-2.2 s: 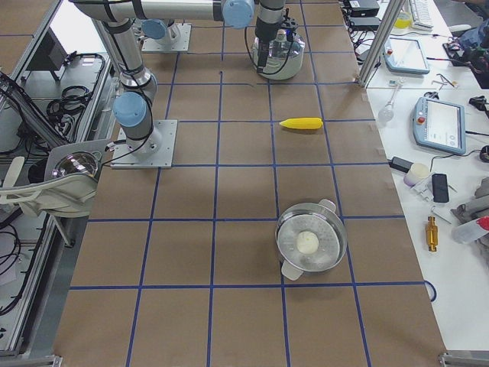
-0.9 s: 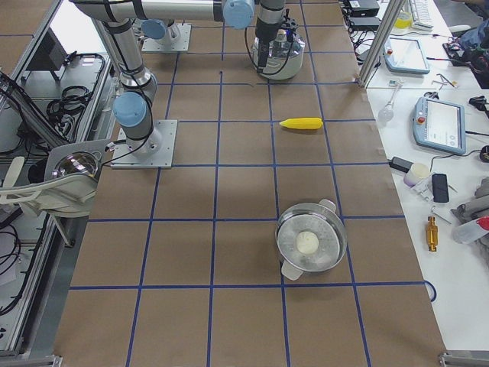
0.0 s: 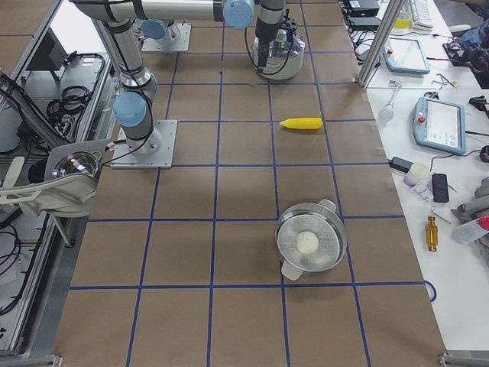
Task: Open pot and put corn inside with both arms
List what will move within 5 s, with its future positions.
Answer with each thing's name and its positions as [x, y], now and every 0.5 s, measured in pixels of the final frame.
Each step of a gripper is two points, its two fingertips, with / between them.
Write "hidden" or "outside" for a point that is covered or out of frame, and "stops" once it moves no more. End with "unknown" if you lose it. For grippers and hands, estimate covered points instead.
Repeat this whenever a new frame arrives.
right gripper: [260, 71]/[263, 64] [260, 71]/[263, 64] [260, 71]/[263, 64] [260, 71]/[263, 64] [260, 71]/[263, 64] [260, 71]/[263, 64] [260, 71]/[263, 64] [260, 71]/[263, 64] [260, 71]/[263, 64] [266, 75]/[268, 68] [278, 83]/[280, 75]

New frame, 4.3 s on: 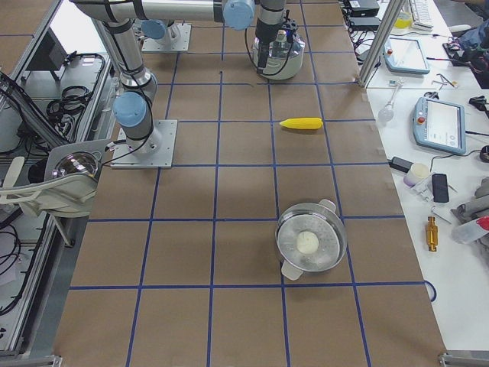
yellow corn cob: [301, 123] [301, 123] [301, 123] [301, 123] [301, 123] [301, 123] [302, 122] [303, 121] [303, 108] [299, 72] [293, 46]
right gripper: [260, 71]/[263, 64] [272, 79]/[274, 72] [285, 87]/[286, 79] [293, 98]/[294, 90] [299, 111]/[300, 103] [303, 125]/[303, 116] [305, 128]/[305, 120] [305, 126]/[305, 119] [304, 112]/[304, 106] [299, 77]/[299, 71] [294, 50]/[294, 44]
left gripper: outside outside outside outside [282, 28]/[282, 23] [281, 37]/[281, 32] [282, 37]/[282, 33] [283, 35]/[283, 31] [283, 34]/[283, 29] outside outside

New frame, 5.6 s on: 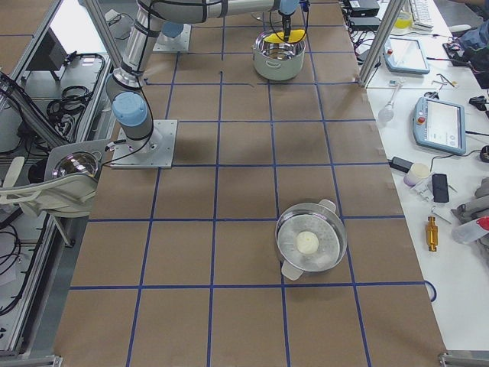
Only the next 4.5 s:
yellow corn cob: [285, 36] [282, 43] [282, 48] [282, 52] stops
right gripper: [287, 41]/[287, 34] [285, 46]/[285, 40] [294, 49]/[294, 43] [302, 52]/[302, 46] [306, 56]/[307, 49] [289, 59]/[291, 52] [272, 62]/[275, 56] [260, 65]/[263, 58] stops

